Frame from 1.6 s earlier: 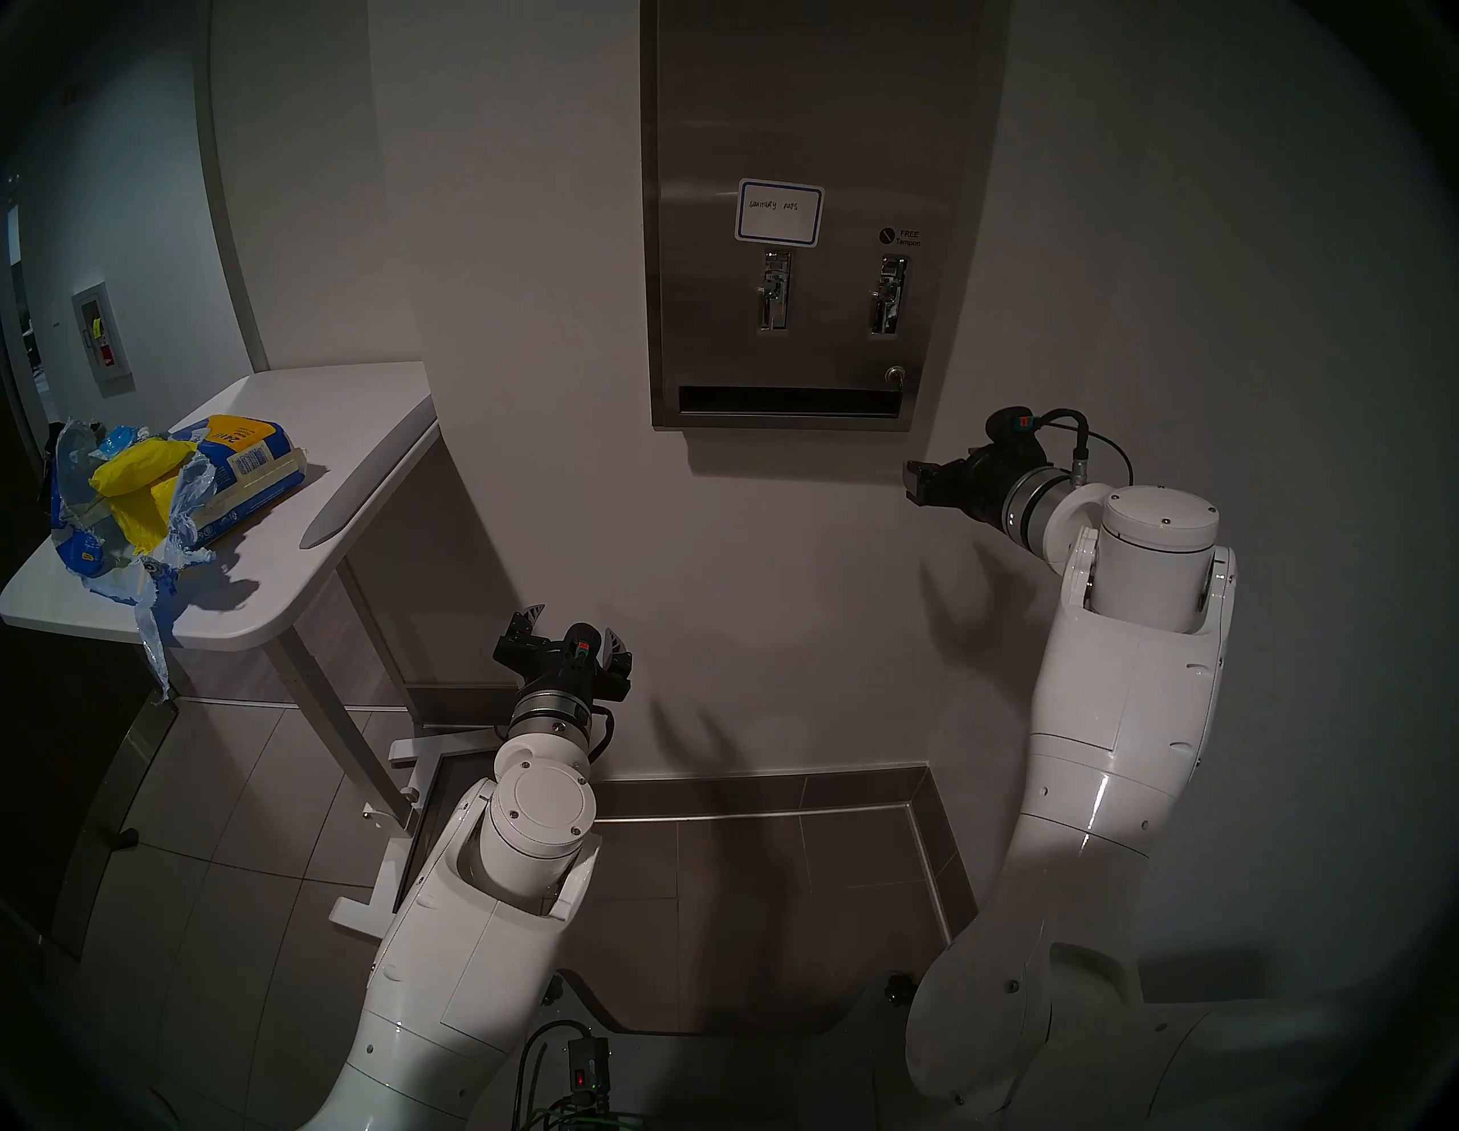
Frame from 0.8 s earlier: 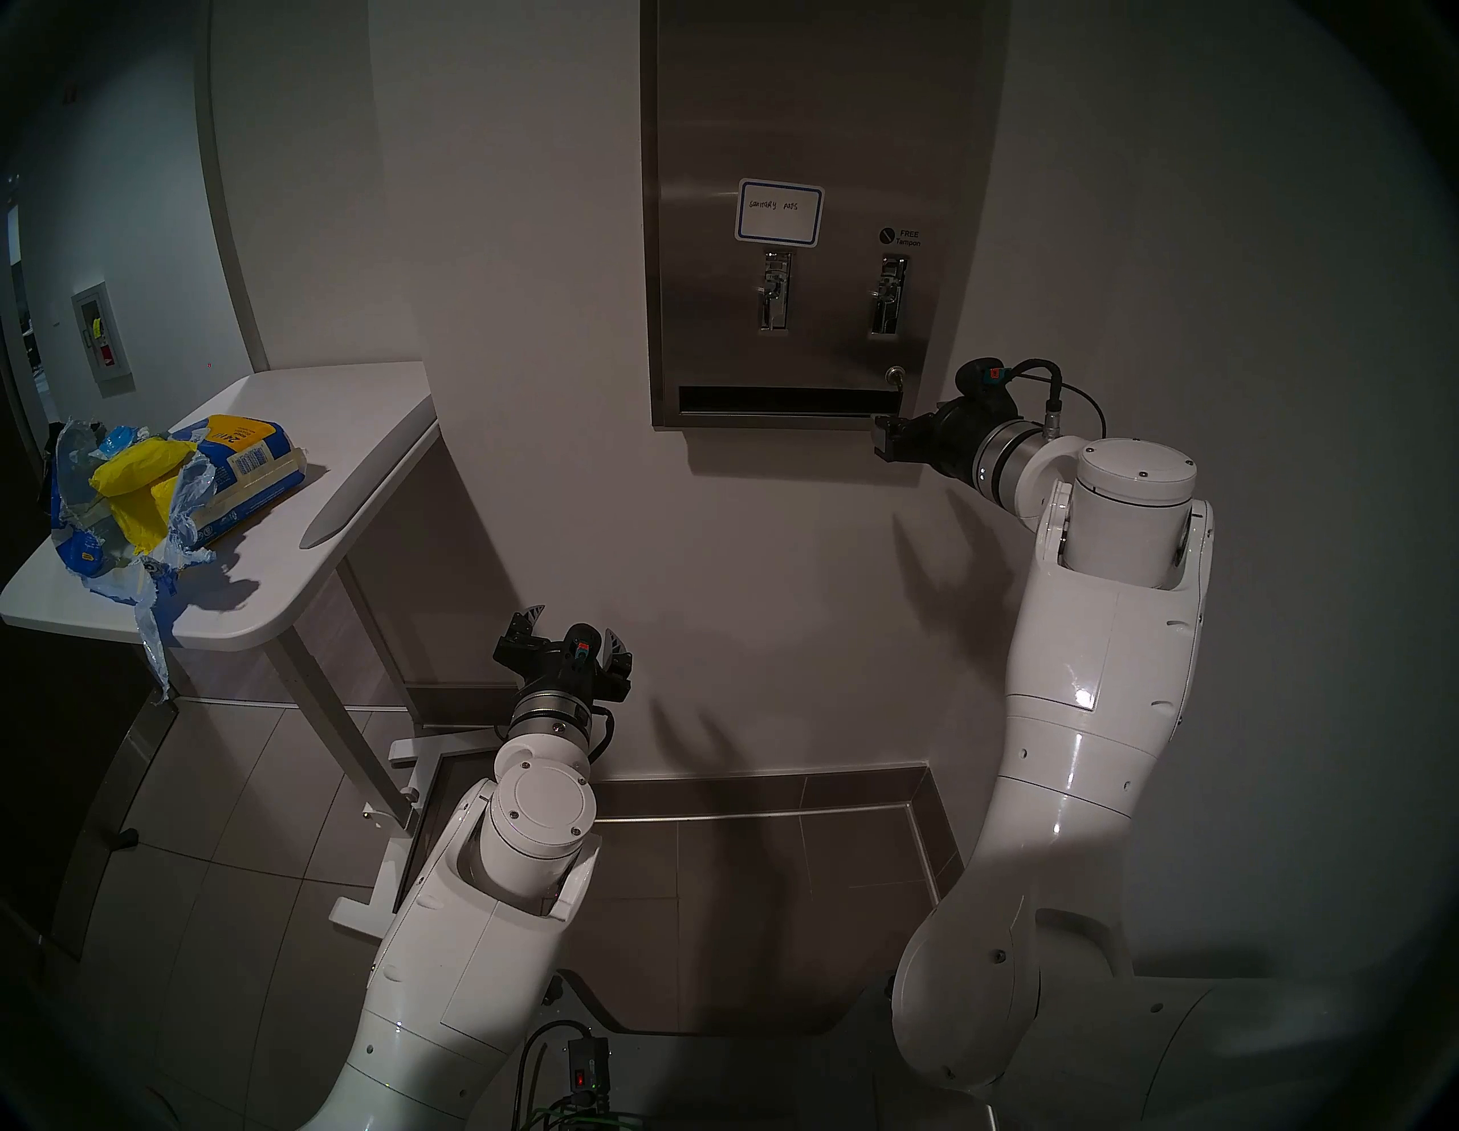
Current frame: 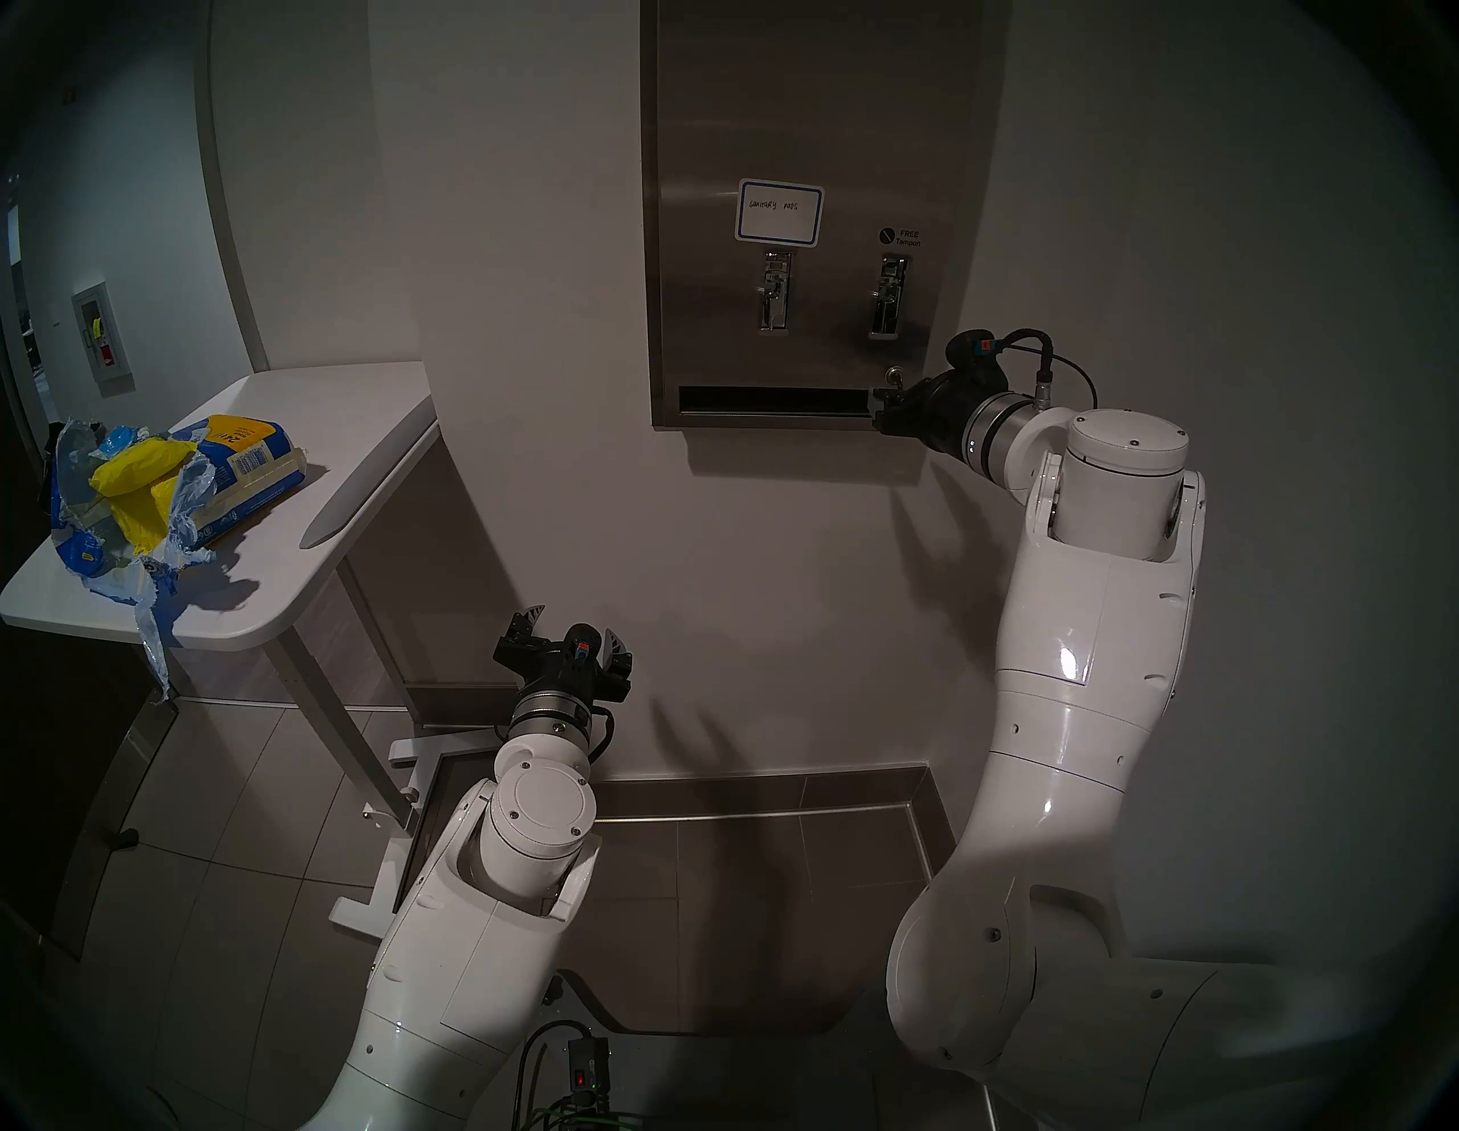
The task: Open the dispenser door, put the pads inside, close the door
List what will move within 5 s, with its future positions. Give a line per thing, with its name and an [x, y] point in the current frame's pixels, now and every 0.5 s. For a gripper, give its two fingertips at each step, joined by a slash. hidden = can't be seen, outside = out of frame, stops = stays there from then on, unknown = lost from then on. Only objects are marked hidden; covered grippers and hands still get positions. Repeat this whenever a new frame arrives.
robot's right gripper: [948, 388]/[884, 399] [930, 389]/[887, 396] [924, 388]/[902, 392] [918, 389]/[916, 390] [920, 390]/[918, 390] [923, 396]/[922, 397] [924, 407]/[922, 408] [926, 416]/[924, 416] [930, 416]/[909, 421] [945, 401]/[909, 410] [1006, 387]/[961, 397]

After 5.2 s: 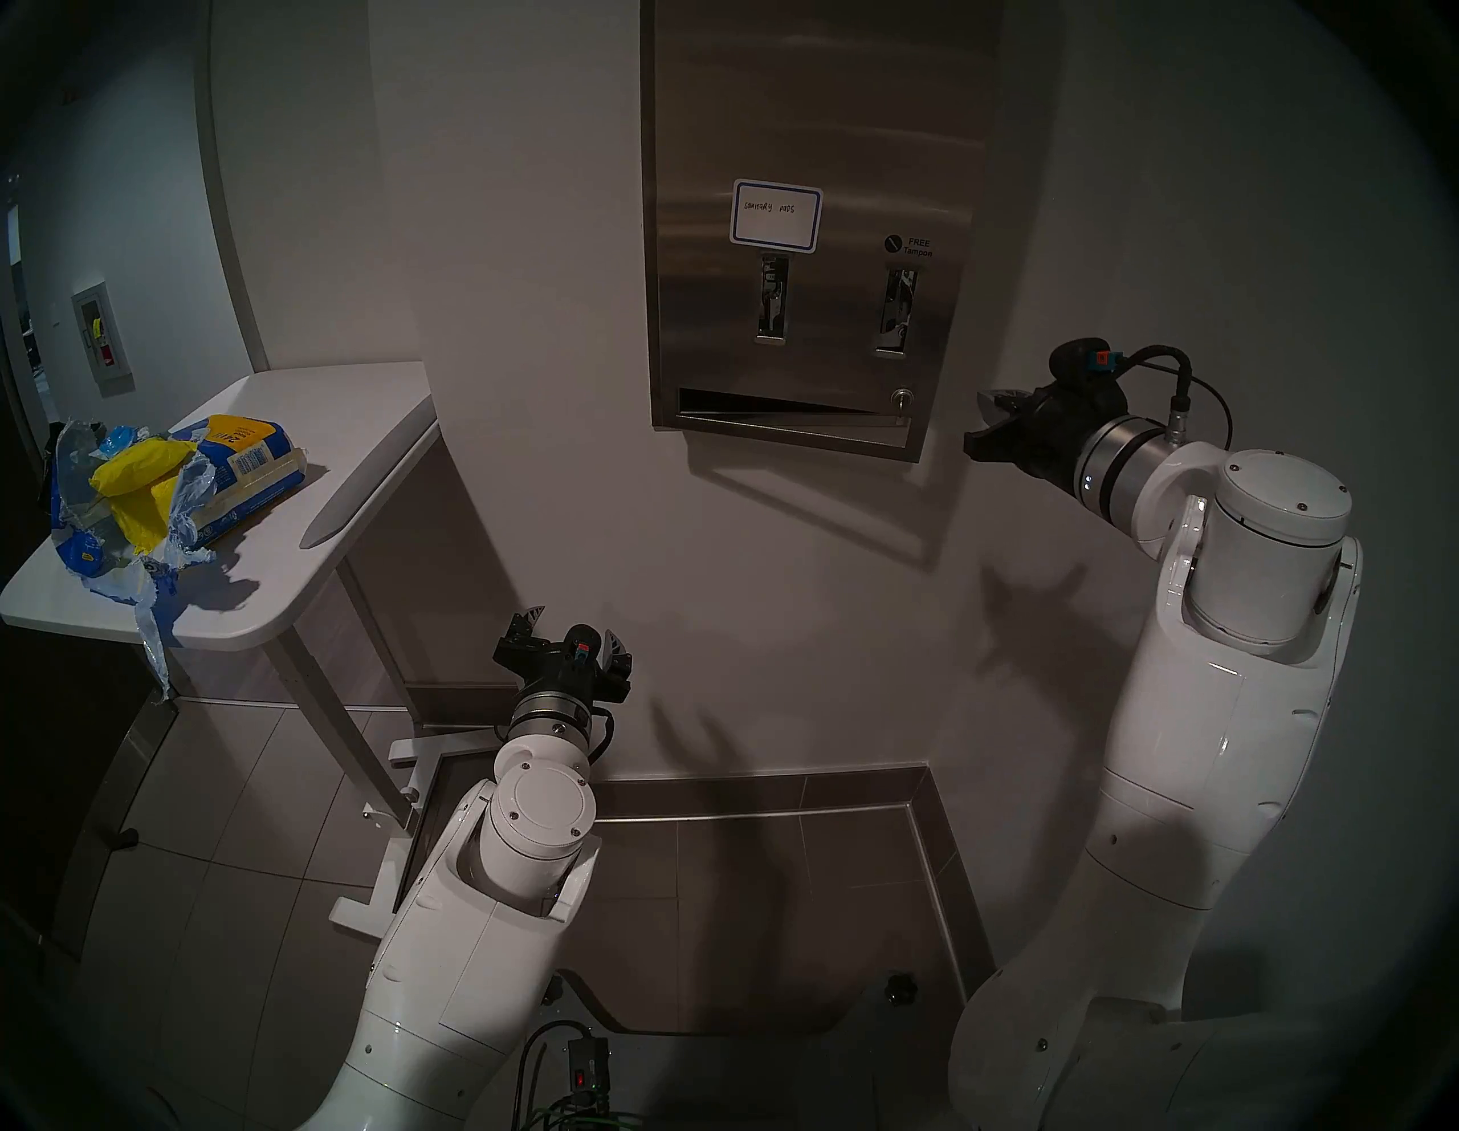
stainless steel dispenser door: [812, 210] [812, 210] [812, 210] [810, 213] [809, 217] [800, 226] [789, 233] [789, 233] [796, 228] [798, 226] [773, 236]
robot's right gripper: [1022, 406]/[994, 412] [1022, 428]/[1021, 428] [990, 415]/[989, 415] [956, 383]/[954, 383] [949, 389]/[947, 390] [951, 451]/[949, 452] [973, 466]/[971, 467] [934, 434]/[933, 435] [932, 402]/[930, 403] [935, 384]/[933, 385] [879, 359]/[878, 360]

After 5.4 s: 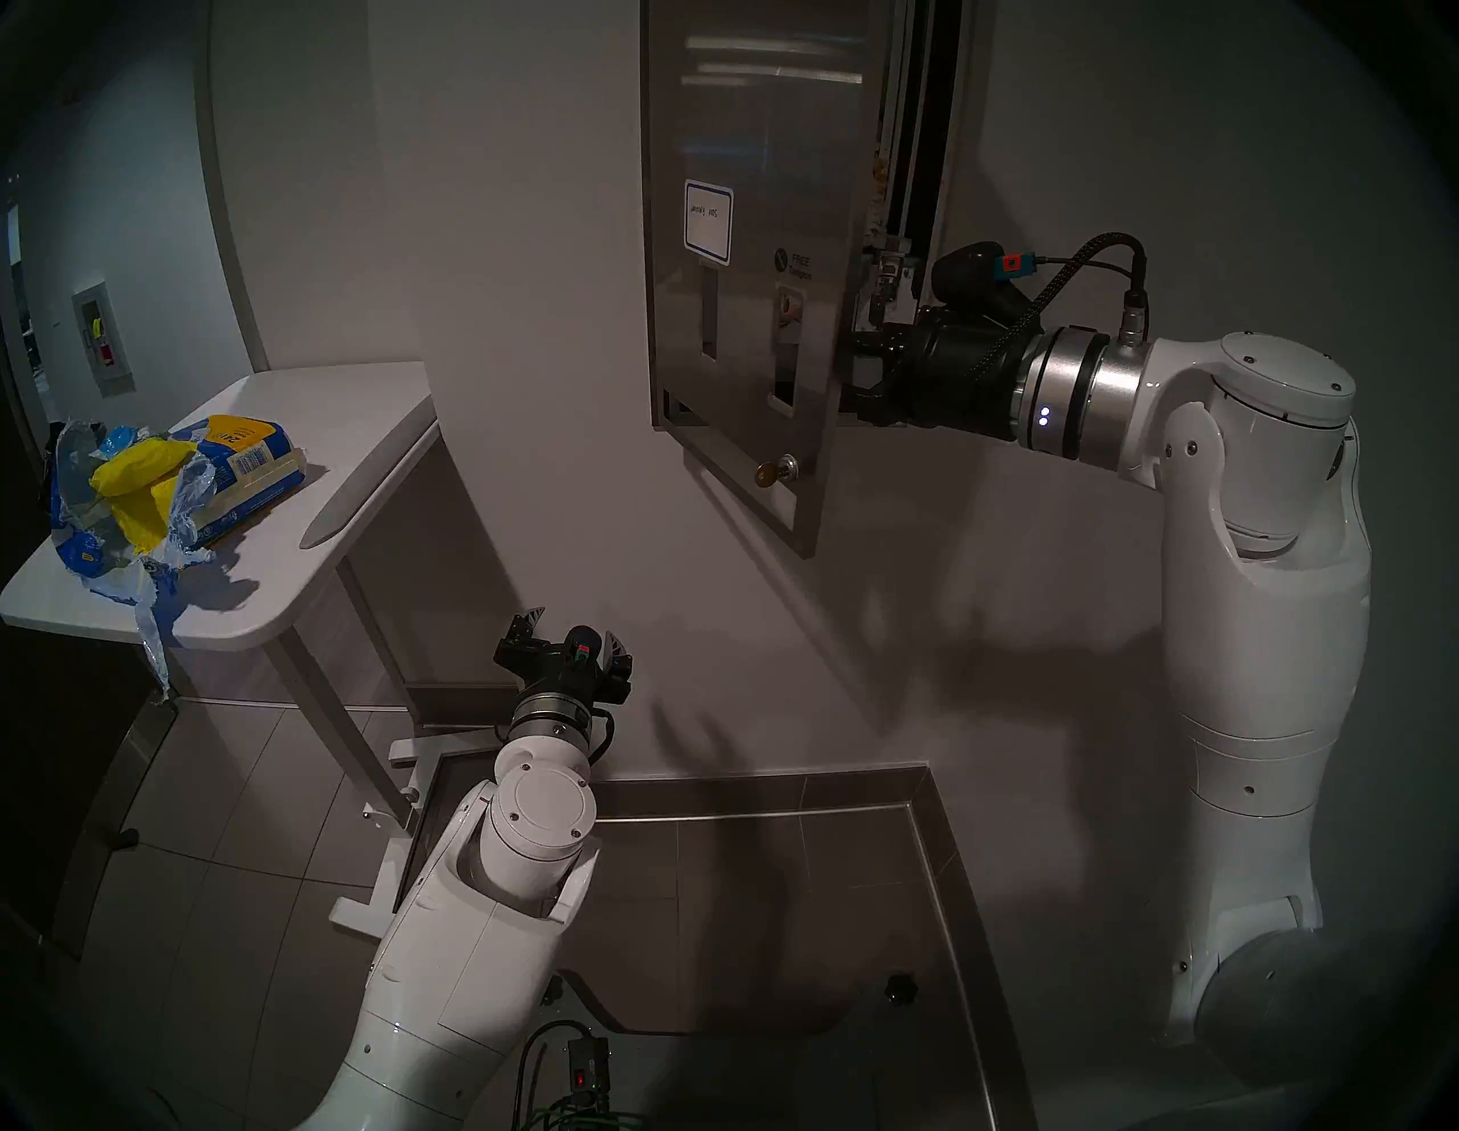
stainless steel dispenser door: [752, 244] [745, 246] [721, 250] [693, 255] [680, 257] [704, 253] [647, 257] [619, 256] [586, 247] [550, 238] [513, 228]
robot's right gripper: [855, 355]/[854, 355] [849, 382]/[847, 382] [809, 408]/[808, 408] [765, 388]/[764, 388] [762, 315]/[762, 315] [765, 264]/[764, 264] [702, 207]/[701, 207] [680, 154]/[679, 153] [664, 160]/[663, 160] [651, 226]/[649, 226] [637, 229]/[636, 229]

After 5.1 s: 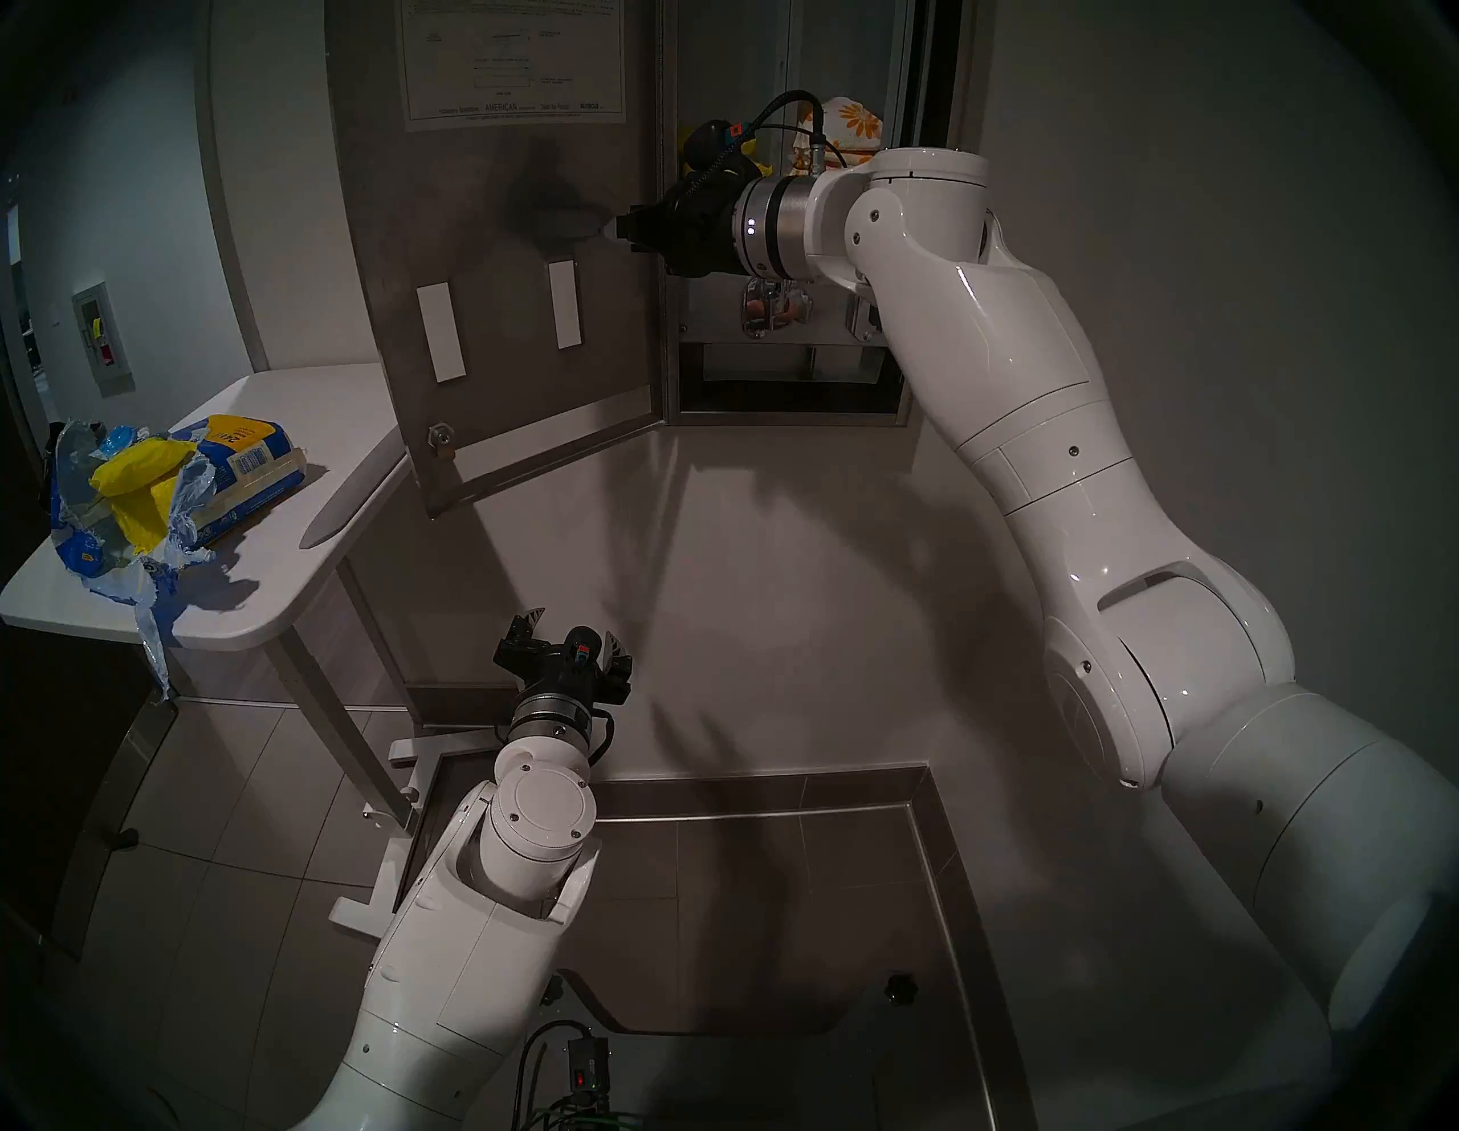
stainless steel dispenser door: [506, 226] [511, 230] [540, 242] [519, 233] [508, 224] [512, 214] stops
robot's right gripper: [638, 225]/[636, 225] [670, 205]/[668, 205] [666, 209]/[664, 209] [623, 191]/[621, 191] [613, 202]/[612, 202] [593, 189]/[592, 189] [582, 191]/[580, 191] [597, 180]/[596, 180] [709, 182]/[708, 183] [799, 193]/[798, 193] [915, 211]/[913, 211]

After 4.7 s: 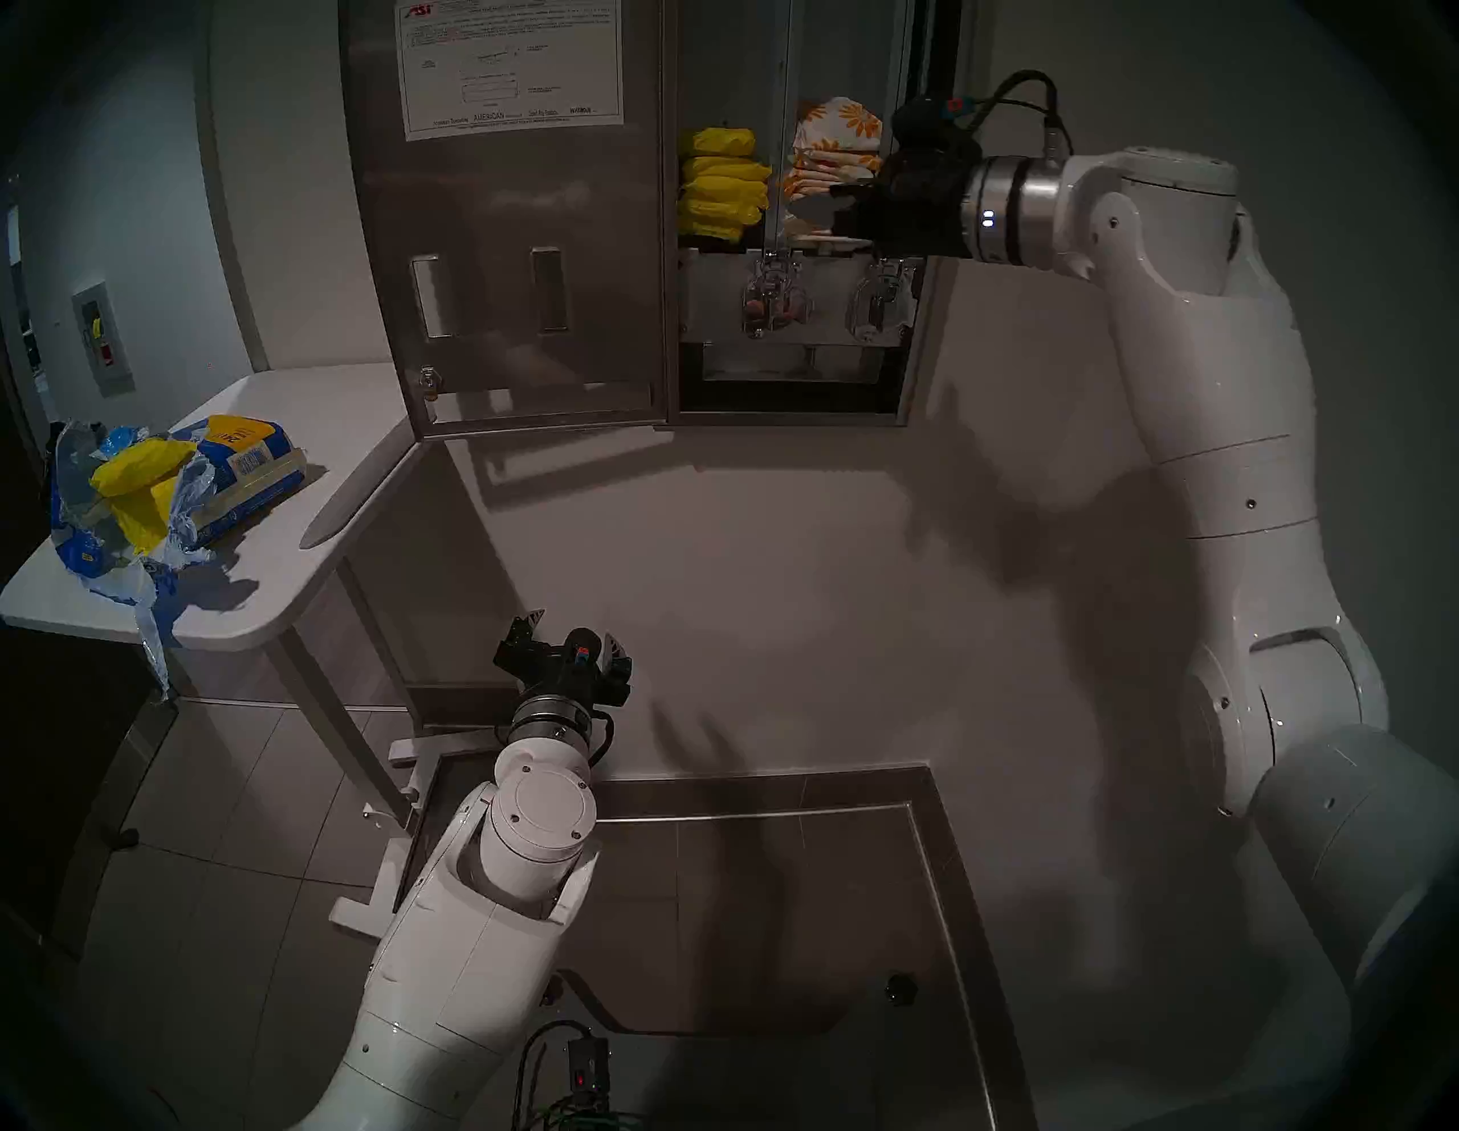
robot's left gripper: [541, 629]/[604, 651] [541, 628]/[604, 651] [541, 628]/[604, 651] [541, 628]/[604, 651] [541, 628]/[604, 651] [541, 628]/[604, 651] [541, 628]/[603, 651] [550, 625]/[612, 651] [545, 542]/[609, 579] [471, 435]/[544, 482] [428, 400]/[511, 454]
robot's right gripper: [830, 202]/[829, 202] [979, 226]/[978, 226] [1082, 291]/[1081, 291] [1078, 389]/[1077, 388] [1050, 454]/[1049, 454] [1024, 488]/[1023, 487] [1010, 500]/[1009, 499] stops

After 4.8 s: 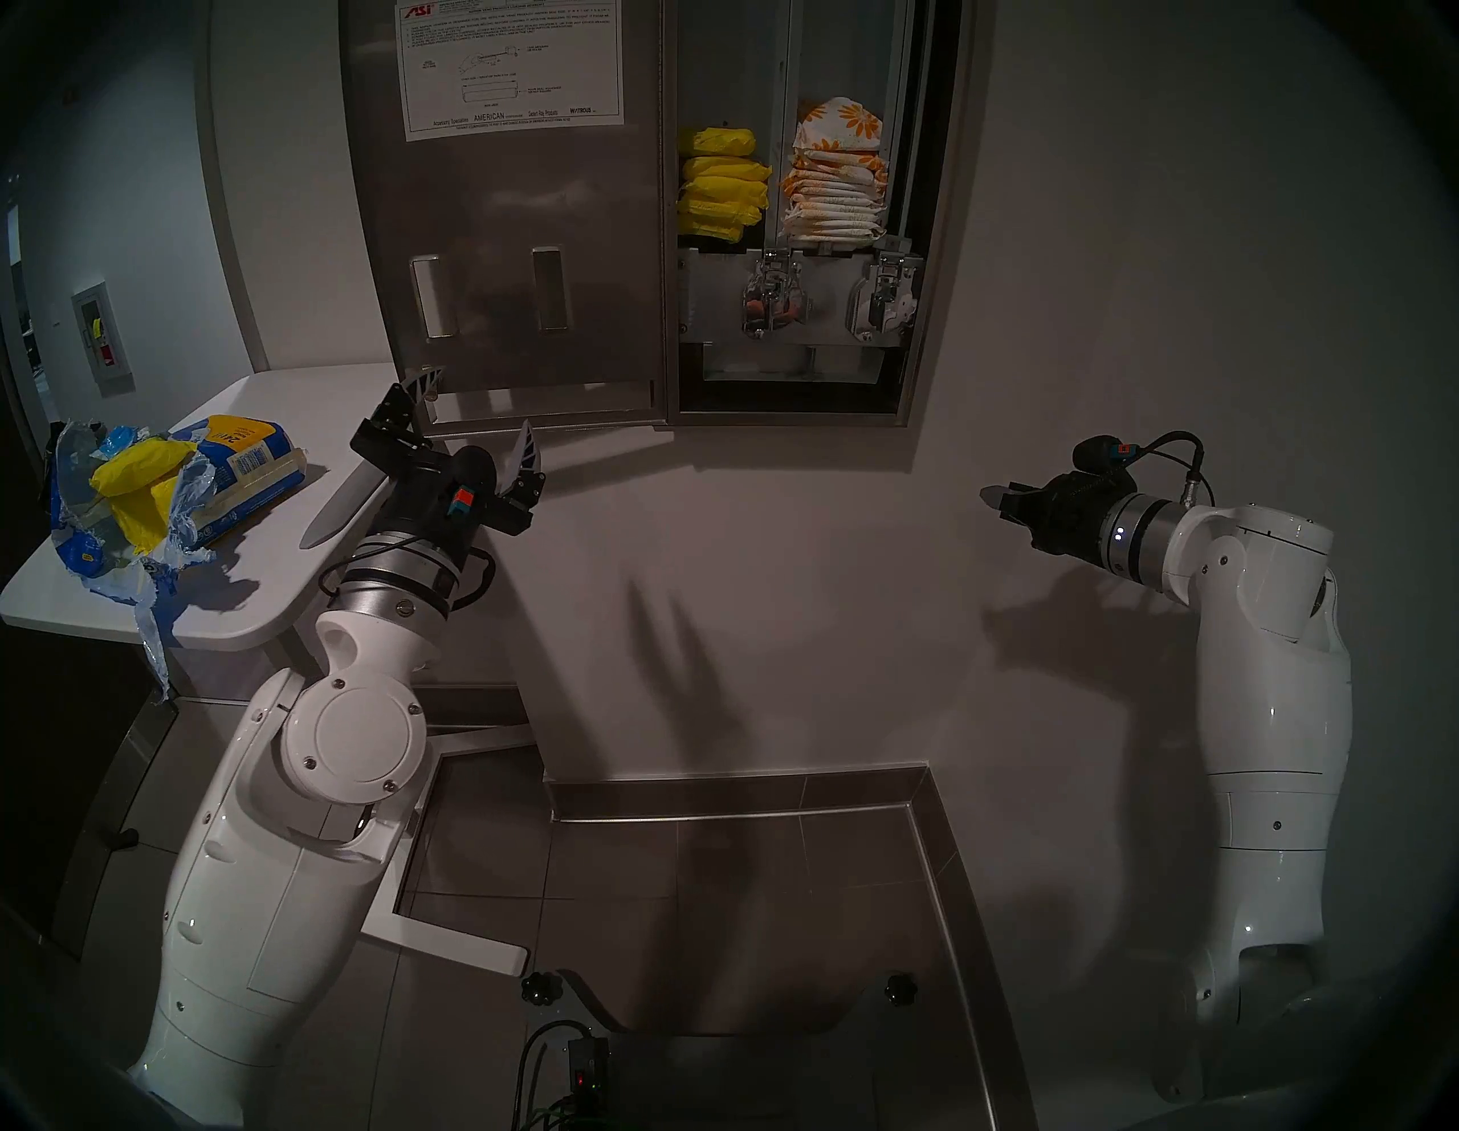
robot's left gripper: [431, 400]/[513, 451] [454, 417]/[522, 483] [395, 367]/[463, 450] [267, 327]/[340, 414] [112, 366]/[163, 435] outside outside outside outside outside outside/[84, 544]

